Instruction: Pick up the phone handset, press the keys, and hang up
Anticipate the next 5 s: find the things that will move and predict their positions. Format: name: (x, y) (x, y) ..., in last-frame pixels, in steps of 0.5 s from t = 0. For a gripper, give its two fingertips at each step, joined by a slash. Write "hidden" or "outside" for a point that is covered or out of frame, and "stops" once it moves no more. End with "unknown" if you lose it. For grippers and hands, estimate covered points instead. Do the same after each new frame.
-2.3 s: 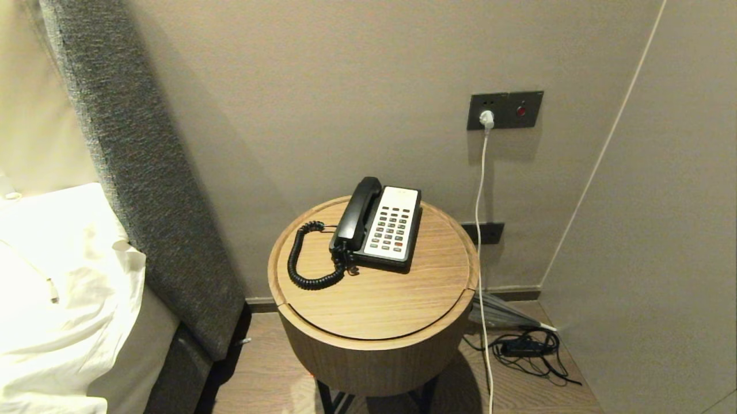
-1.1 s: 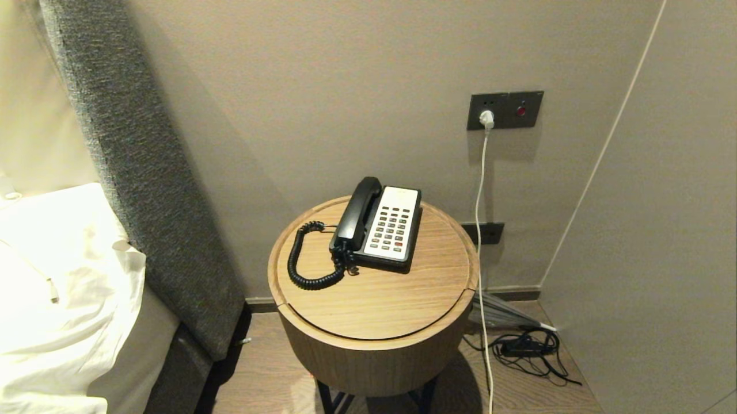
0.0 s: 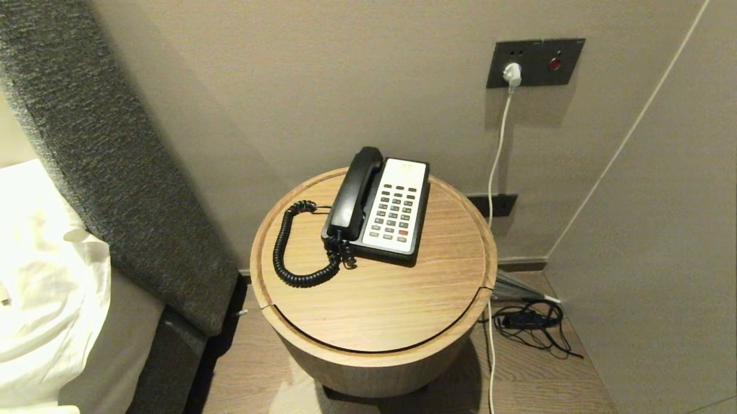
black phone handset: (355, 192) (353, 183) (351, 175) stops
phone base with white keypad: (379, 209) (379, 201) (379, 193) stops
robot's left gripper: outside outside outside outside outside (74, 149)/(76, 149) (264, 130)/(267, 131) (300, 148)/(334, 156) (325, 154)/(380, 171) (322, 159)/(383, 178) (317, 161)/(379, 180)

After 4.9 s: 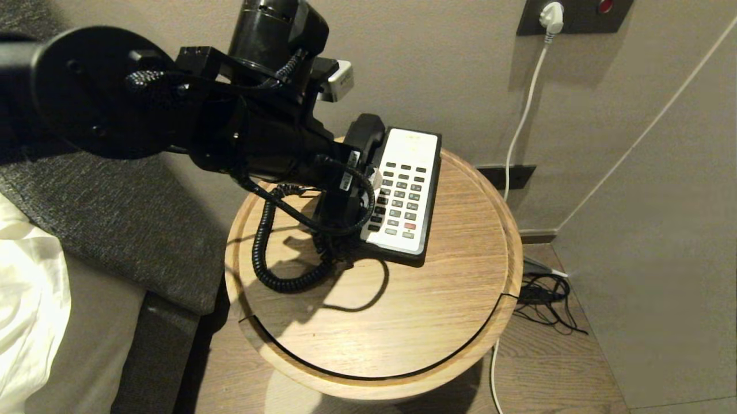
black phone handset: (351, 175) (351, 175) (345, 172) (328, 157) (306, 138) (190, 70) hidden hidden hidden hidden hidden
robot's left gripper: (317, 161)/(379, 180) (316, 162)/(377, 179) (334, 163)/(359, 169) (330, 159)/(355, 166) (304, 127)/(332, 131) (216, 54)/(251, 42) outside outside stops

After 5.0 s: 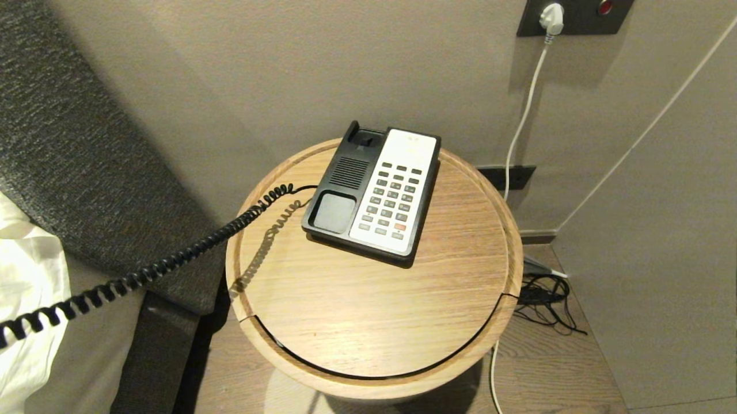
robot's right gripper: outside outside outside outside (617, 132)/(618, 133) (493, 174)/(495, 174) (415, 169)/(417, 169) (374, 184)/(376, 184) (374, 179)/(376, 179) (382, 175)/(384, 175) (385, 179)/(386, 179)

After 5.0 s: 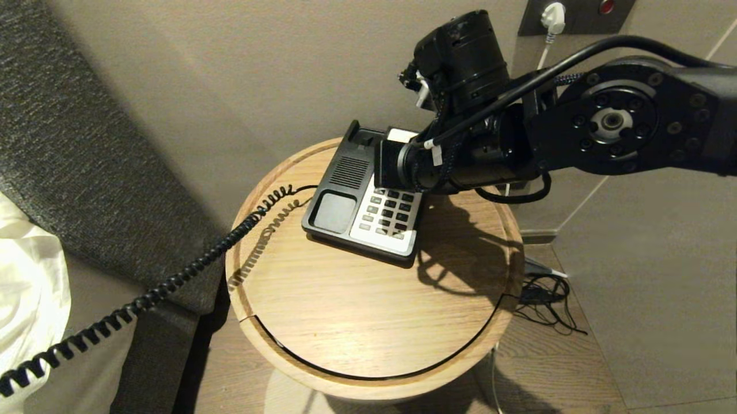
robot's right gripper: (385, 179)/(386, 179) (386, 184)/(388, 184) (390, 190)/(391, 190) (397, 174)/(398, 174) (403, 182)/(405, 183) (402, 185)/(403, 186) (400, 194)/(401, 194) (400, 199)/(401, 199) (387, 195)/(388, 195) stops

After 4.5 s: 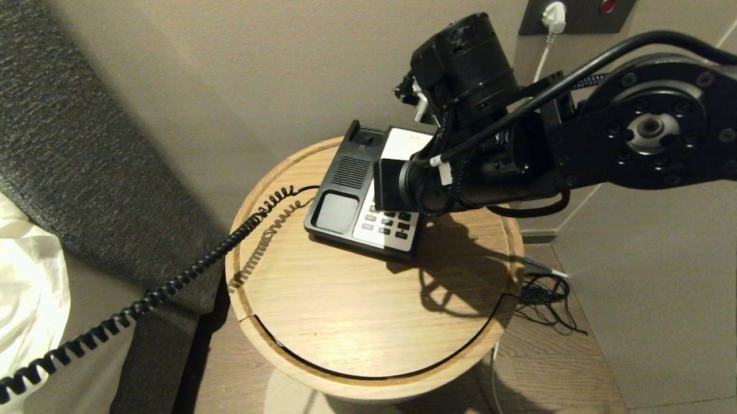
robot's right gripper: (384, 197)/(386, 197) (387, 196)/(388, 196) (388, 202)/(390, 202) (390, 207)/(391, 207) (395, 200)/(396, 200) (397, 194)/(399, 194) (402, 198)/(403, 198) (405, 202)/(407, 202) stops

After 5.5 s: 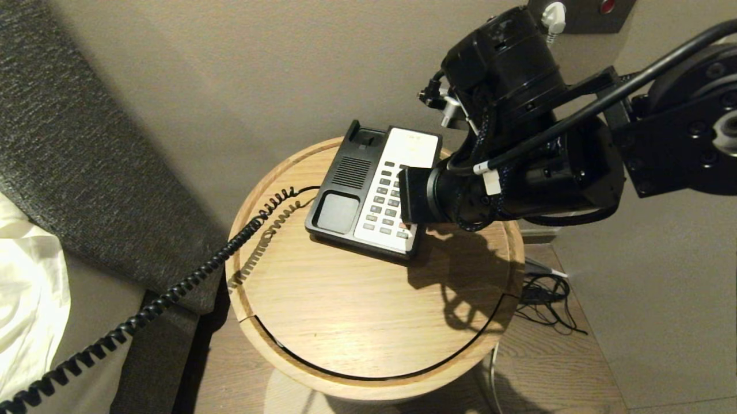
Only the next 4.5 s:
robot's right gripper: (407, 206)/(409, 206) (406, 213)/(407, 213) (404, 217)/(406, 217) (406, 215)/(407, 215) (408, 215)/(410, 215) (411, 231)/(413, 231) (410, 233)/(412, 233) (404, 234)/(406, 234) (402, 237)/(404, 237) (406, 229)/(407, 229)

